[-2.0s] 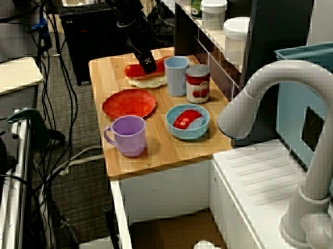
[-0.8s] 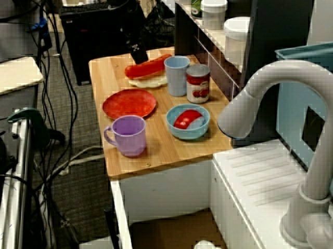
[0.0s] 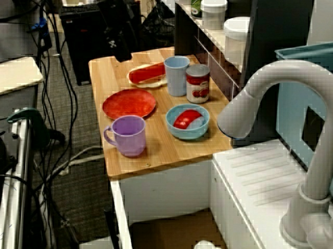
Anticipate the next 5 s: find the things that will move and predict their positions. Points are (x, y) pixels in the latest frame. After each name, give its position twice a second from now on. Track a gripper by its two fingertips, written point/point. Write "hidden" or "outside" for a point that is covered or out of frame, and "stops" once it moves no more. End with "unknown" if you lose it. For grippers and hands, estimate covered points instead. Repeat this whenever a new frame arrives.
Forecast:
black robot gripper: (124, 61)/(133, 51) (119, 71)/(128, 59) (142, 67)/(142, 57) (154, 61)/(149, 52) (163, 52)/(153, 46) (168, 50)/(153, 46) (170, 54)/(153, 50) (175, 59)/(156, 54) (178, 62)/(159, 59) (177, 66)/(157, 64) (173, 65)/(156, 64)

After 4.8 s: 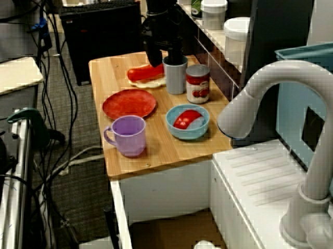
light blue cup: (175, 74) (171, 70) (167, 66) (159, 55) (150, 32) (140, 49) (142, 71) (145, 93) (146, 106) (146, 110) (148, 118)
black robot gripper: (175, 66)/(156, 66) (169, 62)/(156, 61) (163, 58)/(156, 56) (155, 46)/(151, 44) (145, 21)/(142, 19) (136, 35)/(134, 33) (140, 59)/(137, 56) (143, 83)/(140, 80) (145, 98)/(142, 93) (146, 102)/(143, 98) (149, 109)/(145, 104)

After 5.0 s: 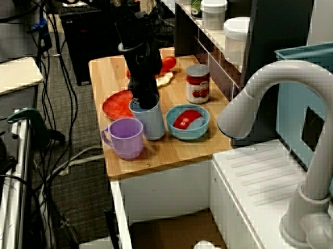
black robot gripper: (149, 109)/(145, 104) (148, 109)/(151, 100) (146, 97)/(150, 87) (143, 84)/(147, 73) (140, 70)/(144, 58) (138, 79)/(140, 70) (136, 89)/(137, 81) (135, 96)/(134, 90) (137, 94)/(136, 88) (140, 93)/(138, 87) (135, 96)/(134, 90)

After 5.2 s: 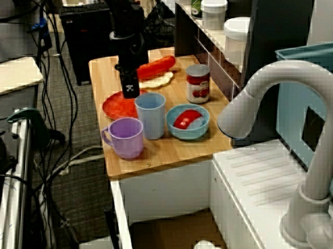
light blue cup: (151, 116) (157, 119) (174, 142) (195, 213) (189, 228) stops
black robot gripper: (132, 98)/(131, 92) (136, 112)/(135, 106) (139, 121)/(138, 115) (137, 121)/(136, 115) (137, 114)/(136, 108) (141, 101)/(140, 95) (151, 101)/(150, 94) (167, 108)/(159, 98) (183, 115)/(169, 102) (191, 121)/(174, 106) (195, 125)/(177, 111)

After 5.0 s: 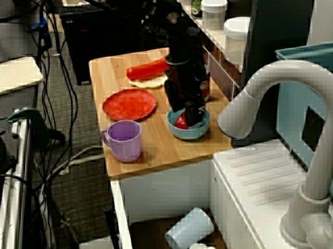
red and white toy sushi: (189, 120) (189, 120) (187, 119) (180, 103) (170, 68) (146, 62) (121, 58) (119, 71) (125, 89) (131, 97) (134, 100)
black robot gripper: (195, 125)/(177, 111) (198, 127)/(179, 114) (194, 127)/(181, 115) (187, 108)/(173, 97) (175, 72)/(161, 62) (149, 64)/(140, 55) (123, 61)/(118, 52) (121, 75)/(116, 66) (127, 94)/(123, 84) (131, 101)/(126, 89) (133, 101)/(128, 90)

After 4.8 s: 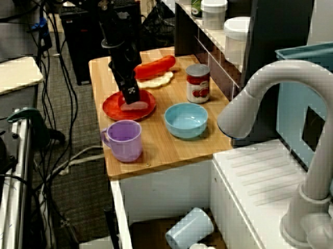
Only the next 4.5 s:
purple mug: (123, 141) (123, 141) (123, 141) (123, 141) (123, 141) (123, 141) (119, 142) (121, 150) stops
black robot gripper: (133, 103)/(126, 90) (132, 102)/(128, 92) (124, 110)/(122, 102) (125, 117)/(123, 110) (133, 125)/(130, 118) (136, 128)/(134, 122) (131, 130)/(129, 123) (130, 129)/(128, 123) (132, 126)/(130, 120) (135, 122)/(133, 116)

